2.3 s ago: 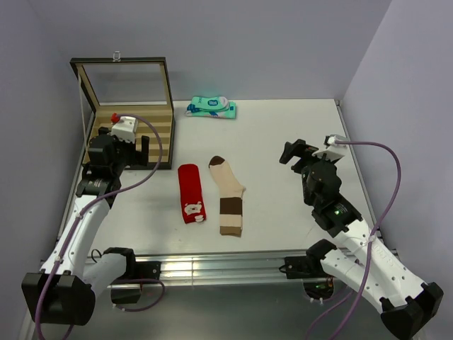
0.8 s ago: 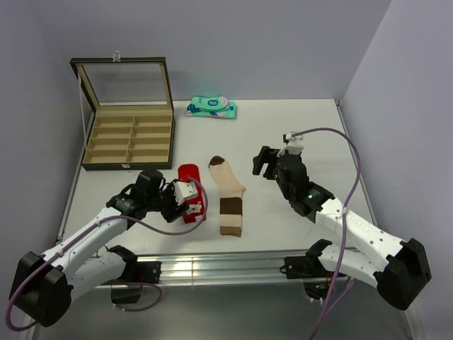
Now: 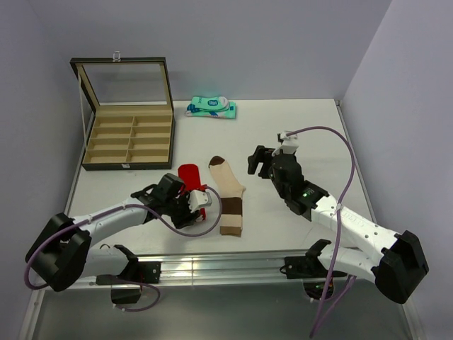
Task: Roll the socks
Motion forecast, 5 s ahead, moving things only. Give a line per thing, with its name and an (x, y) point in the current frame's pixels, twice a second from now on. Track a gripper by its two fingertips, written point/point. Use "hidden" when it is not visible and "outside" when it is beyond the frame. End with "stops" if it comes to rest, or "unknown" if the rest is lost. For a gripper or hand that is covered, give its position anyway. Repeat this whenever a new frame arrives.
red sock with bear: (191, 193) (192, 192) (195, 192) (192, 191) (189, 193) (188, 193) (188, 192) (188, 190) (189, 188) (194, 185) (195, 183)
robot's left gripper: (190, 212)/(193, 223) (192, 212)/(194, 217) (196, 215)/(196, 216) (190, 216)/(190, 216) (185, 218)/(185, 218) (185, 217)/(185, 217) (185, 215)/(185, 216) (186, 214)/(186, 215) (180, 199)/(184, 205) (175, 191)/(181, 199) (175, 182)/(181, 193)
robot's right gripper: (249, 157)/(269, 159) (250, 157)/(268, 158) (241, 169)/(252, 167) (210, 200)/(218, 194) (190, 215)/(198, 206) (189, 217)/(197, 208) (190, 216)/(195, 210) (193, 211)/(193, 211) (187, 207)/(187, 207) (189, 206)/(189, 206) (199, 204)/(199, 204)

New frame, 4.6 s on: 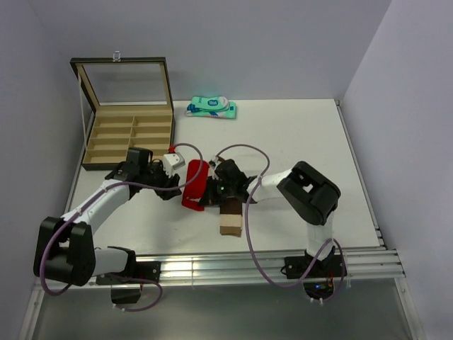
red sock with bear: (195, 184) (195, 183) (197, 183) (198, 183) (198, 183) (199, 183) (197, 184) (192, 192) (189, 197) stops
beige and brown striped sock: (230, 194) (230, 194) (230, 194) (230, 194) (230, 194) (230, 194) (231, 194) (237, 193) stops
robot's left gripper: (175, 184)/(181, 192) (175, 183)/(182, 195) (184, 189)/(188, 204) (190, 191)/(193, 204) (193, 194)/(195, 209) (198, 199)/(198, 206) (193, 203)/(193, 205) (186, 213)/(186, 214) (184, 217)/(184, 218) stops
robot's right gripper: (200, 206)/(200, 206) (198, 203)/(198, 203) (200, 203)/(200, 203) (202, 203)/(202, 203) (204, 203)/(204, 203) (205, 203)/(205, 203) (209, 200)/(215, 202) (215, 203)/(221, 201) (192, 216)/(198, 212) (184, 222)/(190, 215) (183, 222)/(189, 214)

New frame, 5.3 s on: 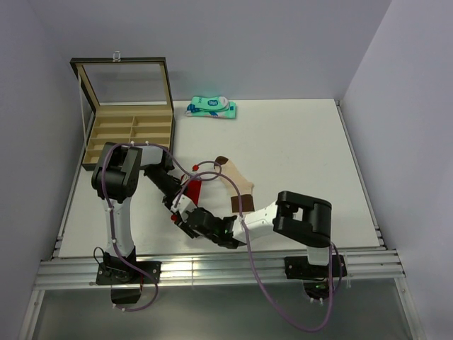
red sock with bear: (188, 198) (188, 198) (189, 198) (191, 199) (194, 198) (193, 193) (192, 192) (193, 192) (195, 192) (198, 192) (195, 196)
robot's left gripper: (183, 219)/(183, 219) (182, 221)/(182, 221) (182, 221)/(182, 222) (184, 212)/(186, 214) (172, 184)/(175, 186) (162, 180)/(168, 186) (177, 192)/(182, 207) (185, 193)/(188, 211) (189, 203)/(190, 214) (194, 206)/(194, 208) (191, 210)/(191, 212)
robot's right gripper: (182, 223)/(189, 215) (185, 223)/(191, 214) (187, 220)/(187, 220) (190, 220)/(190, 220) (190, 221)/(190, 221) (188, 210)/(188, 210) (195, 210)/(195, 210) (198, 211)/(198, 211) (199, 211)/(199, 211) (202, 210)/(202, 210) (207, 201)/(215, 202)

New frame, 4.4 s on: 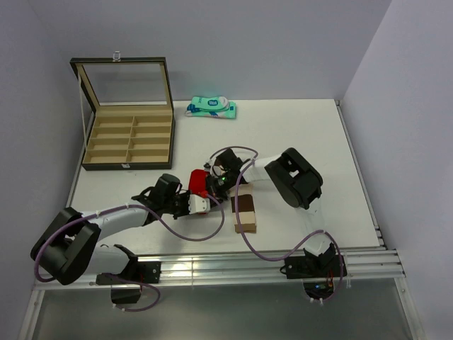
red sock with bear: (198, 191) (195, 196) (192, 200) (186, 210) (185, 212) (185, 212) (186, 209) (188, 206) (186, 205) (187, 196) (192, 194)
robot's left gripper: (194, 206)/(194, 208) (192, 209)/(192, 212) (187, 214)/(187, 216) (182, 225)/(182, 226) (179, 227)/(179, 228) (179, 227)/(179, 228) (179, 227)/(179, 228) (181, 200)/(183, 203) (161, 173)/(165, 176) (164, 178)/(171, 189) (179, 192)/(183, 212)
robot's right gripper: (202, 210)/(202, 210) (203, 204)/(211, 205) (216, 197)/(225, 196) (194, 214)/(203, 206) (183, 226)/(191, 215) (180, 235)/(187, 224) (184, 228)/(185, 227) (184, 225)/(185, 224) (188, 219)/(189, 218) (189, 208)/(190, 208) (195, 207)/(196, 207)

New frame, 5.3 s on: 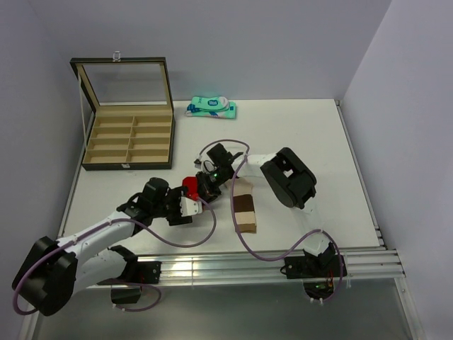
red sock with bear: (192, 194) (192, 194) (193, 194) (192, 198) (187, 208) (182, 215) (180, 217) (181, 217) (182, 212) (180, 212) (179, 205)
robot's left gripper: (186, 196)/(189, 214) (188, 199)/(190, 212) (191, 206)/(191, 206) (191, 207)/(191, 207) (184, 217)/(184, 217) (179, 227)/(179, 227) (177, 228)/(177, 228) (177, 229)/(177, 229) (177, 222)/(177, 223) (174, 198)/(175, 199) (159, 186)/(162, 191)
robot's right gripper: (196, 208)/(196, 208) (196, 208)/(197, 208) (197, 206)/(199, 207) (211, 201)/(219, 201) (211, 198)/(220, 195) (187, 222)/(196, 212) (176, 235)/(183, 222) (181, 232)/(185, 225) (182, 227)/(183, 225) (181, 223)/(183, 221) (182, 216)/(183, 215)

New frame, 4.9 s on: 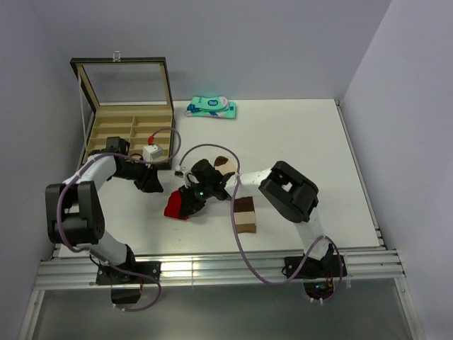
red sock with bear: (178, 205) (184, 204) (187, 203) (187, 203) (187, 205) (188, 208) (187, 211) (181, 221) (178, 226) (178, 227) (180, 219)
robot's left gripper: (160, 186)/(163, 190) (167, 187)/(171, 198) (180, 197)/(183, 213) (184, 204)/(185, 216) (187, 206)/(187, 213) (190, 207)/(189, 212) (185, 214)/(185, 218) (179, 225)/(179, 227) (177, 228)/(177, 229) (177, 228)/(177, 229) (178, 223)/(178, 224)
robot's right gripper: (181, 216)/(182, 215) (190, 214)/(192, 214) (191, 213)/(193, 214) (192, 213)/(193, 214) (192, 213)/(194, 213) (199, 208)/(207, 209) (221, 199)/(230, 200) (200, 210)/(209, 204) (184, 232)/(192, 220) (181, 234)/(187, 223) (185, 226)/(185, 226)

